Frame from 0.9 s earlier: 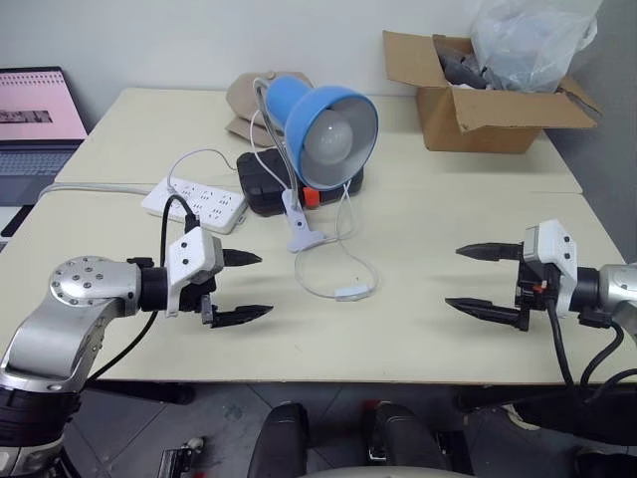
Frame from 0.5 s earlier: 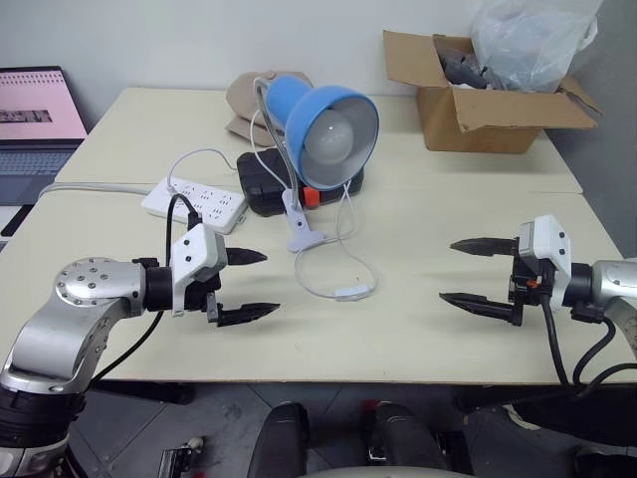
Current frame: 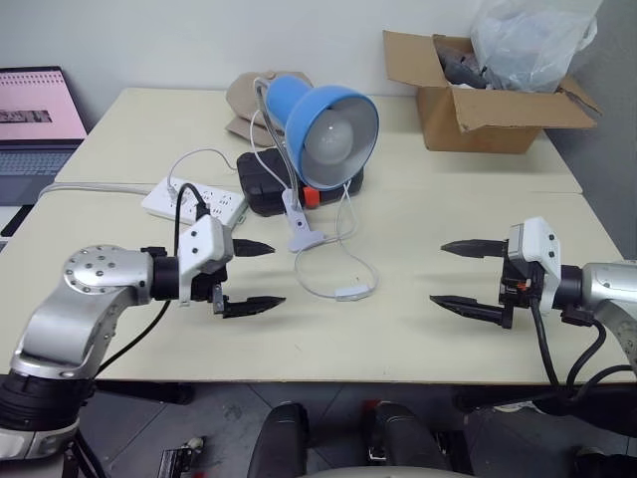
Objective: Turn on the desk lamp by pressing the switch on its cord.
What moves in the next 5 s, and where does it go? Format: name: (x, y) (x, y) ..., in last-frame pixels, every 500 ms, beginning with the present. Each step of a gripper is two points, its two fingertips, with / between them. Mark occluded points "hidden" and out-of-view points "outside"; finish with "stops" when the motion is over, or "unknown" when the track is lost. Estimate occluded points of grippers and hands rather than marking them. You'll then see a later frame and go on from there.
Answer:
left gripper: (276, 250)/(287, 298) (320, 270)/(323, 316) (335, 275)/(339, 314) (344, 282)/(348, 309) (344, 283)/(347, 304) (344, 285)/(346, 300) (343, 285)/(346, 297) (343, 285)/(346, 297) (342, 286)/(345, 298) (347, 284)/(349, 297) (353, 281)/(354, 296)
right gripper: (440, 248)/(429, 297) (435, 258)/(420, 302) (433, 261)/(416, 305) (421, 262)/(405, 306) (394, 264)/(381, 308) (367, 265)/(357, 310) (356, 271)/(349, 308) (354, 280)/(352, 299) (352, 284)/(352, 298) (360, 277)/(358, 305) (388, 271)/(383, 313)

